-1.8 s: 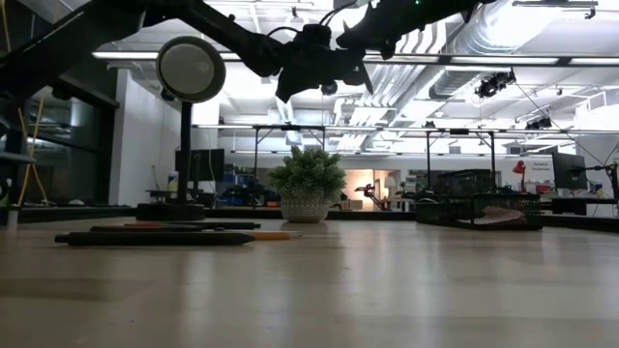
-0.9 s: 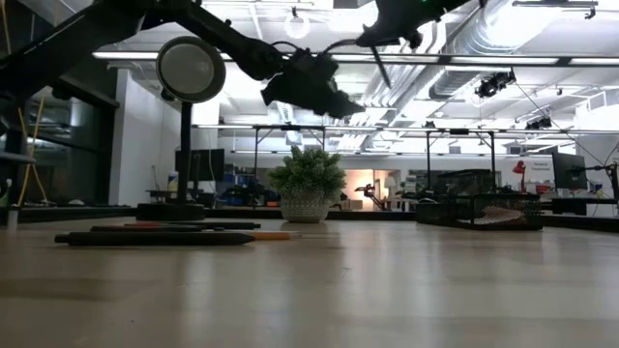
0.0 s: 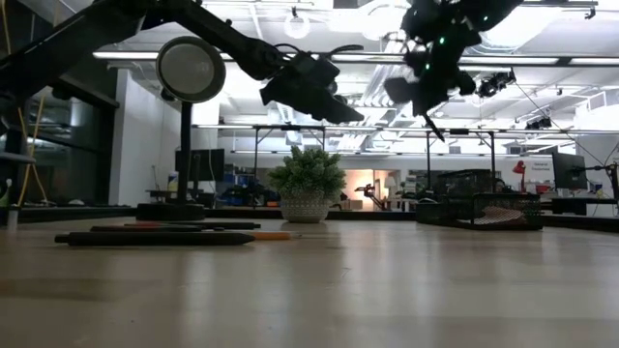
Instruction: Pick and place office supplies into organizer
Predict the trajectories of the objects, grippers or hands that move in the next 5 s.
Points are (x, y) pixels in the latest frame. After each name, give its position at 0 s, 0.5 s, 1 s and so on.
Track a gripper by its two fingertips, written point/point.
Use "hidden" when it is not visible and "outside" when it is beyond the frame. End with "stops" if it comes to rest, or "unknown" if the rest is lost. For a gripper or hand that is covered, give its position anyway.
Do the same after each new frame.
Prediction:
slim black pen: (428, 121) (441, 144) hidden hidden hidden hidden hidden hidden hidden hidden hidden
robot's left gripper: (362, 118)/(356, 116) (358, 123)/(351, 121) (358, 124)/(351, 122) (356, 126)/(349, 124) (328, 121)/(315, 116) (291, 99)/(278, 93) (275, 37)/(267, 35) outside outside outside (281, 92)/(281, 92)
robot's right gripper: (414, 115)/(417, 115) (423, 131)/(427, 130) (434, 138)/(441, 135) (434, 137)/(444, 133) (428, 129)/(428, 129) (428, 92)/(428, 92) (425, 93)/(425, 93) (416, 100)/(416, 100) (416, 86)/(416, 86) (414, 85)/(415, 85) (422, 81)/(422, 81)

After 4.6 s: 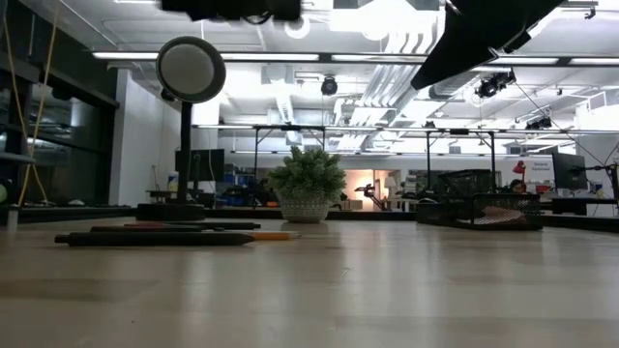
robot's left gripper: outside (266, 108)/(266, 108) (180, 140)/(180, 140) (149, 175)/(149, 175) (134, 208)/(134, 208) (139, 210)/(137, 211) (153, 208)/(150, 209) (145, 224)/(142, 224) (147, 222)/(143, 222) (152, 218)/(147, 219) (166, 233)/(162, 236)
robot's right gripper: (415, 85)/(415, 85) (422, 81)/(423, 81) (418, 80)/(418, 80) (407, 95)/(407, 95) (404, 101)/(404, 101) stops

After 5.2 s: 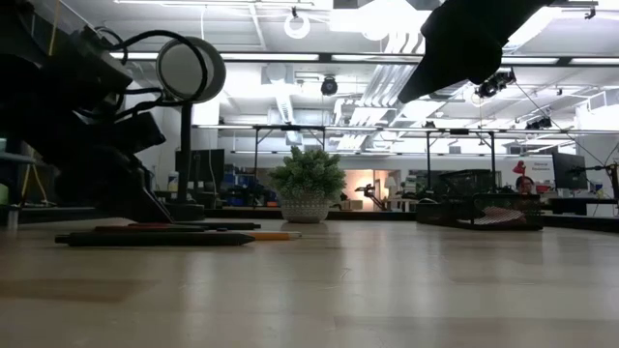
black pen: (206, 225) (216, 158) (227, 91) (237, 23) (218, 8) hidden hidden hidden hidden hidden hidden
robot's left gripper: (166, 235)/(164, 237) (205, 181)/(204, 180) (223, 90)/(223, 89) (216, 44)/(215, 44) (205, 19)/(204, 18) outside outside outside outside outside outside
robot's right gripper: (402, 99)/(402, 99) (402, 98)/(403, 98) (391, 55)/(392, 55) (301, 10)/(309, 14) outside outside outside outside outside outside outside

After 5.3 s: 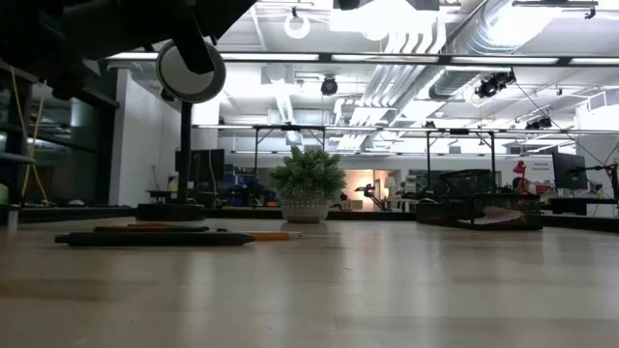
black pen: hidden (323, 24) (412, 81) (442, 122) (453, 162) hidden hidden hidden hidden hidden hidden
robot's left gripper: outside (255, 10)/(264, 28) (258, 20)/(266, 39) (258, 21)/(266, 41) (259, 22)/(266, 42) (259, 24)/(266, 44) (259, 27)/(266, 47) (261, 60)/(263, 82) (227, 96)/(209, 109) (141, 123)/(117, 126) (110, 162)/(86, 168)
robot's right gripper: outside (316, 7)/(318, 8) (403, 70)/(405, 70) (433, 113)/(435, 113) (441, 150)/(444, 149) (441, 155)/(451, 153) (390, 129)/(398, 130) (377, 134)/(380, 136) (379, 142)/(378, 147) (367, 175)/(363, 180) (278, 236)/(276, 234)

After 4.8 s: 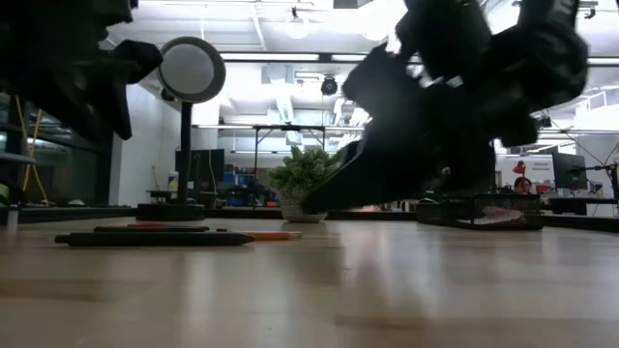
robot's left gripper: (126, 139)/(103, 144) (85, 189)/(59, 195) (73, 192)/(42, 197) (77, 190)/(47, 195) (80, 189)/(50, 195) (85, 188)/(56, 193) (96, 183)/(67, 189) (182, 119)/(163, 129) outside outside outside
robot's right gripper: (303, 207)/(299, 208) (271, 230)/(271, 228) (268, 225)/(268, 224) (248, 242)/(248, 241) (204, 268)/(204, 267) (207, 239)/(207, 240) (266, 128)/(266, 127) outside outside outside outside

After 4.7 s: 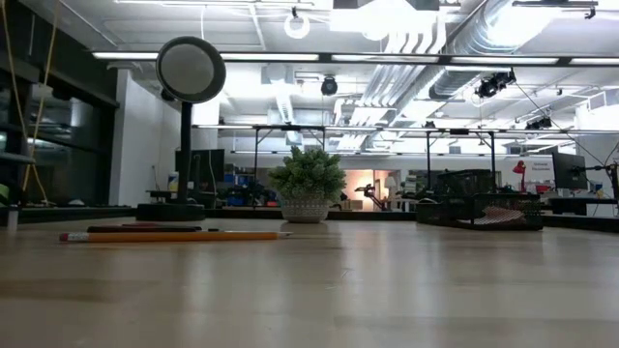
robot's right gripper: outside outside outside outside outside outside outside outside outside (354, 50)/(362, 39) (412, 92)/(413, 92)

